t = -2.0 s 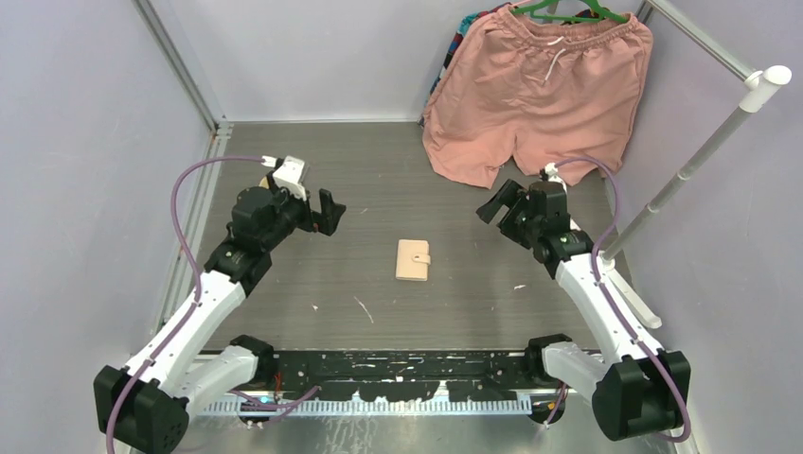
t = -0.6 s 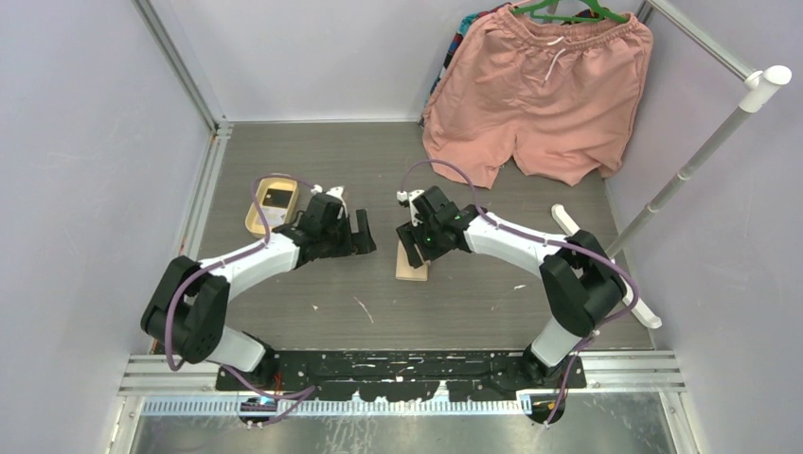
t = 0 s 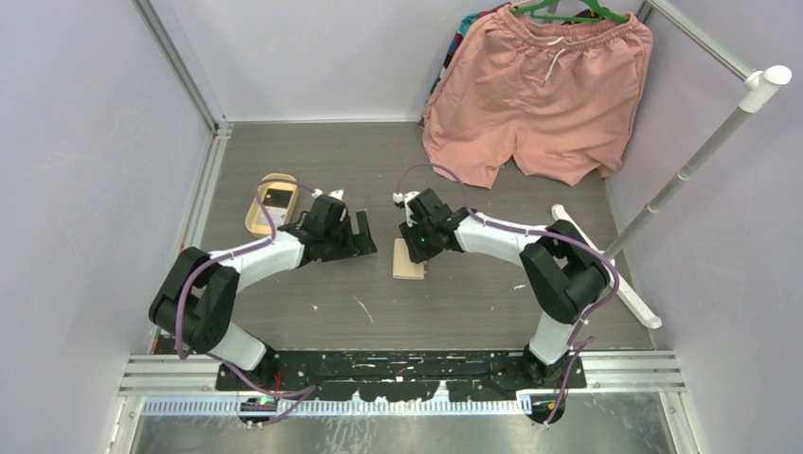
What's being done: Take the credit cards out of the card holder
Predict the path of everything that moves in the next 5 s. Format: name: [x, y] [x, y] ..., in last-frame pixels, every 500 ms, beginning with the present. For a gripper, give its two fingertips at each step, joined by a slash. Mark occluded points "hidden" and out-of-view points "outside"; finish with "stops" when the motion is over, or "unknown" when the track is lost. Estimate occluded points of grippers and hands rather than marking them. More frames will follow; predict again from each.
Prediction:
tan card holder: [409, 258] [402, 256] [403, 261] [407, 266] [410, 270] [413, 272] [414, 273] [411, 273] [409, 274] stops
robot's left gripper: [347, 254]/[375, 249] [364, 249]/[389, 243] [369, 244]/[393, 239] [384, 250]/[405, 243] [386, 265]/[405, 254] [396, 263]/[411, 253] [395, 270]/[410, 261] [391, 267]/[402, 263] [392, 271]/[395, 270] [385, 276]/[387, 276] [382, 277]/[386, 276]

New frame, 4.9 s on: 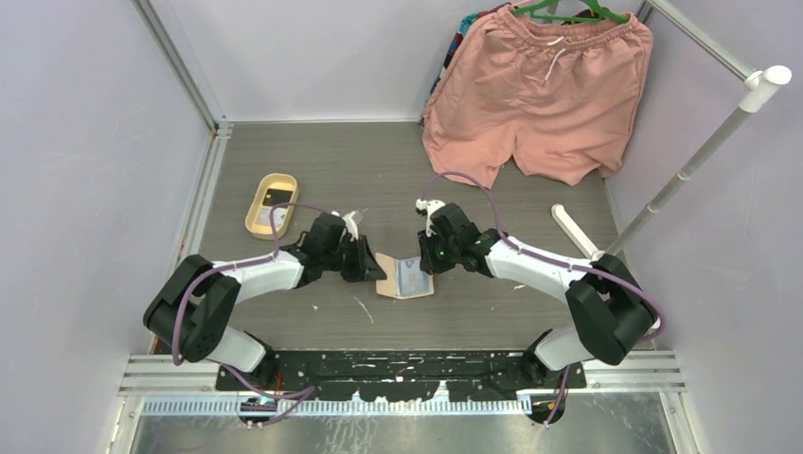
robot's right gripper: [422, 268]/[426, 266] [420, 270]/[428, 266] [418, 272]/[431, 267] [407, 242]/[425, 236] [398, 268]/[416, 267] [409, 275]/[427, 273] [408, 276]/[426, 274] [388, 277]/[406, 274] [380, 275]/[397, 272] stops

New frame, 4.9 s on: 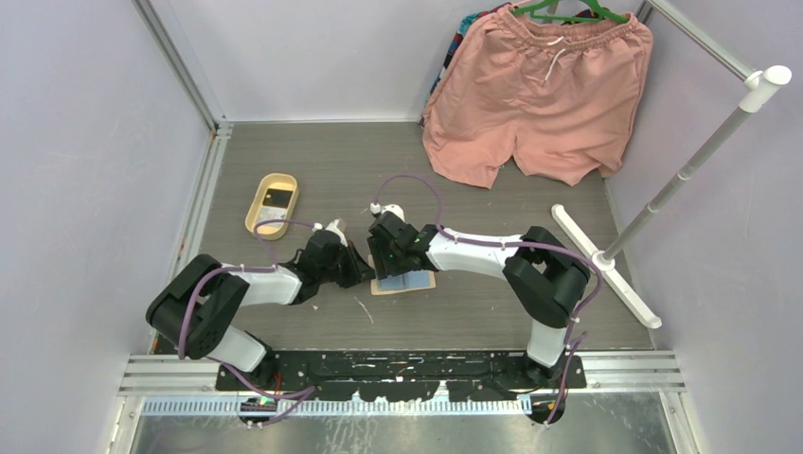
robot's right gripper: [381, 273]/[399, 267] [385, 273]/[404, 267] [396, 271]/[416, 265] [430, 262]/[451, 258] [399, 251]/[421, 247] [386, 266]/[403, 270] [380, 258]/[392, 265] [382, 263]/[390, 270] [384, 278]/[388, 282] [388, 280]/[393, 284] [396, 279]/[400, 283]

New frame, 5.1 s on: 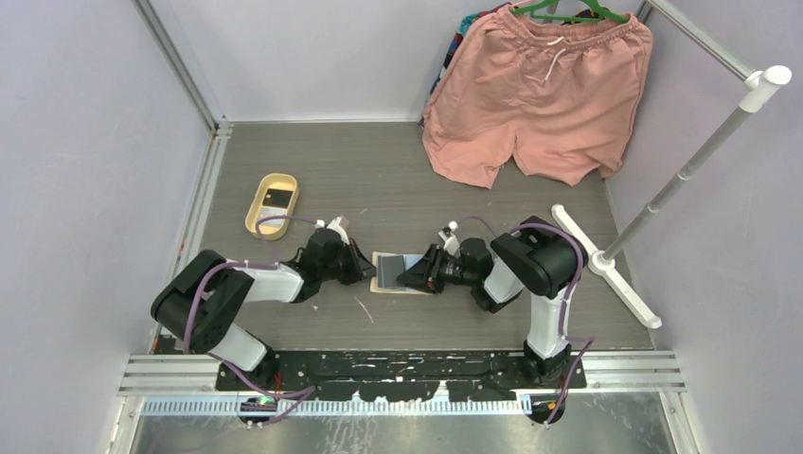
yellow oval tray with cards: [272, 206] [272, 206] [272, 206] [272, 206] [272, 206] [272, 206] [272, 207] [279, 207] [336, 206] [383, 204] [389, 205]
robot's left gripper: [377, 272]/[377, 272] [378, 272]/[378, 272] [376, 272]/[380, 270] [346, 267]/[374, 257] [273, 249]/[302, 233] [272, 209]/[290, 205] [282, 210]/[291, 210] [294, 211]/[294, 211] [349, 212]/[349, 212] [401, 213]/[401, 213] [397, 213]/[410, 218]
robot's right gripper: [398, 279]/[401, 283] [400, 280]/[405, 284] [408, 278]/[418, 282] stops

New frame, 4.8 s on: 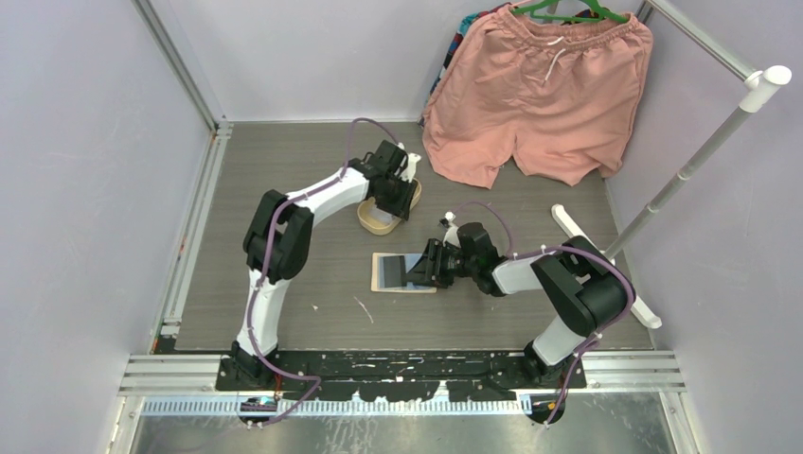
robot's left gripper: [401, 215]/[408, 218] [393, 196]/[409, 202] [343, 242]/[360, 244] [362, 273]/[377, 268] [382, 269]/[393, 262] [379, 277]/[381, 276] [378, 274]/[383, 269] [375, 272]/[378, 269] stops
robot's right gripper: [405, 280]/[414, 283] [405, 280]/[414, 283] [405, 281]/[414, 284] [404, 280]/[412, 283] [404, 280]/[413, 283] [404, 280]/[412, 283] [404, 280]/[412, 283] [403, 281]/[411, 284] [403, 279]/[412, 282] [399, 270]/[408, 276] [393, 267]/[401, 273]

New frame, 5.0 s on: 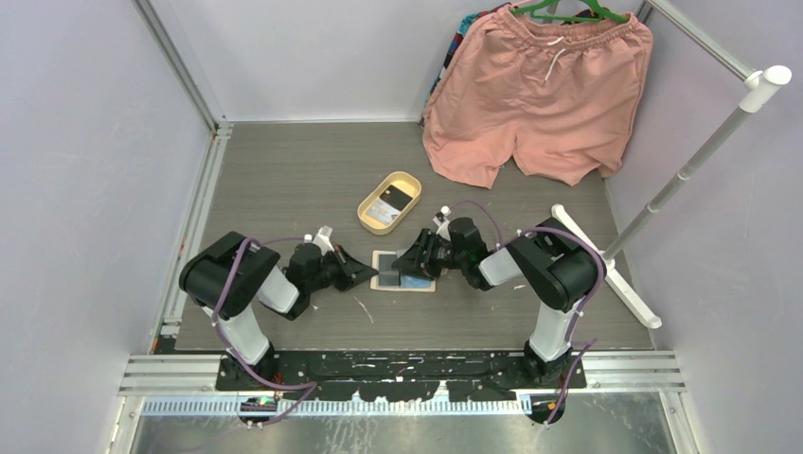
tan card holder: [404, 271] [408, 274] [410, 275] [411, 276] [412, 275] [412, 275] [410, 274] [408, 274] [407, 281] stops
robot's right gripper: [393, 267]/[401, 273] [415, 269]/[429, 273] [396, 258]/[412, 261] [394, 267]/[409, 271] [394, 267]/[408, 270] [396, 268]/[409, 272] [395, 266]/[404, 270] [403, 271]/[403, 271] [404, 276]/[404, 276] [396, 281]/[403, 287] [394, 273]/[404, 283]

